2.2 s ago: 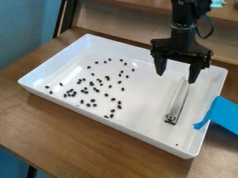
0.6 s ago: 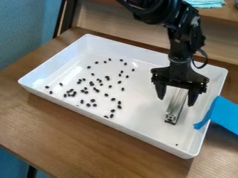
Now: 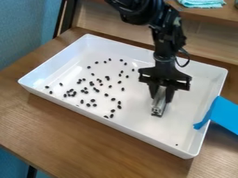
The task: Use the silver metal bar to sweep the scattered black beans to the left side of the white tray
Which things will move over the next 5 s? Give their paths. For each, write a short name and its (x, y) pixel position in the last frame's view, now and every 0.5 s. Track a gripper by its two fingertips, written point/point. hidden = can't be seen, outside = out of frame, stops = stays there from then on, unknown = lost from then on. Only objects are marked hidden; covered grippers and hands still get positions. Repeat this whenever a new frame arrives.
silver metal bar: (161, 95) (146, 90) (122, 88) (97, 86) (73, 83) (59, 75) (76, 69) (113, 76) (129, 91) (126, 101) (122, 105)
black beans: (95, 87) (95, 87) (94, 87) (87, 87) (74, 85) (65, 83) stops
black robot gripper: (154, 99)/(168, 103) (138, 93)/(152, 97) (114, 91)/(127, 96) (89, 89)/(102, 94) (64, 84)/(77, 89) (50, 75)/(63, 80) (68, 70)/(82, 75) (104, 80)/(119, 84) (120, 95)/(135, 100) (118, 104)/(132, 110) (113, 108)/(128, 114)

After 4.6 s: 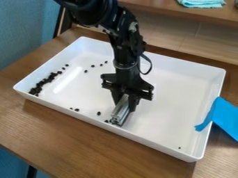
silver metal bar: (126, 103) (118, 104) (101, 99) (84, 94) (64, 88) (50, 83) (62, 75) (95, 72) (122, 78) (144, 83) (144, 79)
black beans: (64, 84) (64, 84) (62, 83) (61, 83) (56, 83) (53, 83) (52, 84) (52, 84) (52, 84) (52, 84) (54, 82)
black robot gripper: (117, 106)/(132, 112) (110, 107)/(124, 113) (92, 102)/(107, 107) (75, 96)/(89, 102) (55, 89)/(68, 96) (41, 84)/(54, 91) (53, 77)/(67, 82) (87, 75)/(101, 80) (113, 82)/(127, 86) (135, 87)/(149, 91) (136, 84)/(150, 87)

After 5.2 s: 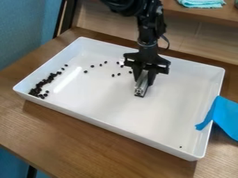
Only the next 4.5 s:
silver metal bar: (144, 77) (124, 73) (104, 70) (83, 70) (67, 69) (64, 62) (89, 66) (109, 76) (121, 86) (121, 96)
black beans: (55, 81) (54, 81) (51, 81) (49, 80) (47, 80) stops
black robot gripper: (136, 82)/(150, 86) (117, 77)/(130, 80) (97, 74)/(110, 77) (76, 73)/(89, 77) (59, 72)/(71, 76) (56, 64)/(69, 69) (81, 68)/(94, 73) (101, 79)/(115, 84) (112, 89)/(127, 95) (113, 100)/(127, 106)

